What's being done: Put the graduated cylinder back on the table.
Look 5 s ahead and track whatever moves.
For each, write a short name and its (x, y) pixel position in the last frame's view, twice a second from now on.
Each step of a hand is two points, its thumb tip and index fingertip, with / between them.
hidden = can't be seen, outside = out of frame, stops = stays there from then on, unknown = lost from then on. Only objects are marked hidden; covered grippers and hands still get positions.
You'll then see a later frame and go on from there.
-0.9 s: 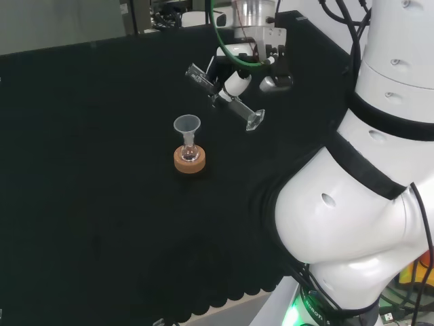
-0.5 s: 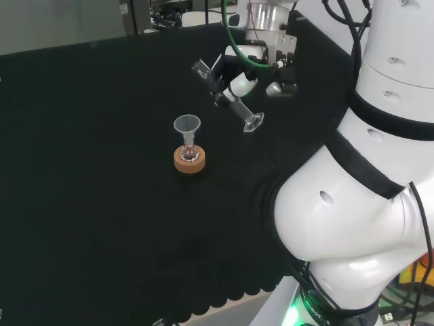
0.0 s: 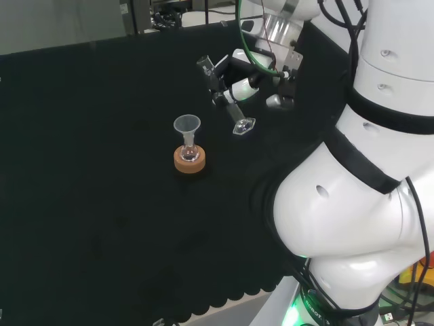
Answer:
glass graduated cylinder: (224, 96) (222, 99) (219, 99) (217, 98) (215, 98) (215, 100) (215, 101) (216, 103) (217, 103) stops
robot hand: (216, 100)/(211, 83) (213, 103)/(210, 86) (210, 103)/(208, 86) (208, 103)/(207, 86) (206, 103)/(207, 86) (207, 104)/(207, 88) (207, 106)/(208, 89) (207, 107)/(208, 91) (208, 107)/(209, 92) (210, 106)/(209, 91) (211, 105)/(209, 90)

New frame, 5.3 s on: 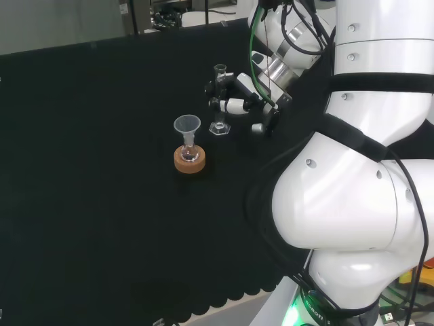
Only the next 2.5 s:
robot hand: (212, 104)/(208, 88) (213, 102)/(210, 81) (218, 94)/(216, 68) (228, 76)/(227, 46) (240, 53)/(240, 20) (247, 39)/(248, 4)

